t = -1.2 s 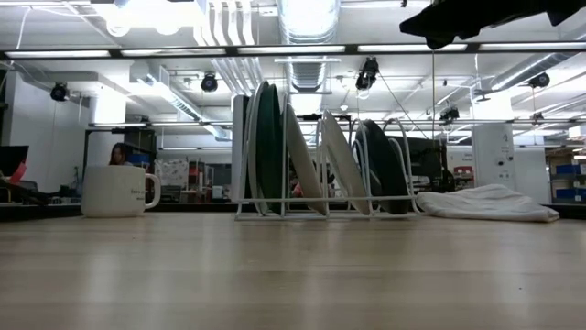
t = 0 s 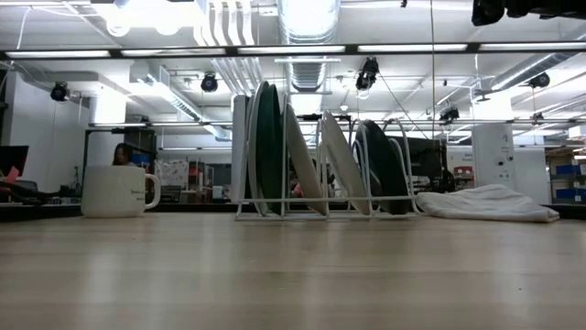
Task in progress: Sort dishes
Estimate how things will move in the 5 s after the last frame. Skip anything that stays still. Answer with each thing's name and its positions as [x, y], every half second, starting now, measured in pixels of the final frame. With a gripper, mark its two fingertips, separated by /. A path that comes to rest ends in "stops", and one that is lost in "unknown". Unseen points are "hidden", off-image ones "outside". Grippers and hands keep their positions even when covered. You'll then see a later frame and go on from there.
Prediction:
robot's left gripper: outside [201, 17]/[192, 3] [173, 72]/[172, 70] [122, 113]/[122, 113] [146, 125]/[146, 125] [133, 119]/[133, 119] stops
robot's right gripper: outside [455, 15]/[455, 15] [451, 34]/[451, 34] [451, 40]/[451, 40] [467, 30]/[467, 30] [468, 41]/[468, 41] [461, 55]/[461, 55] stops

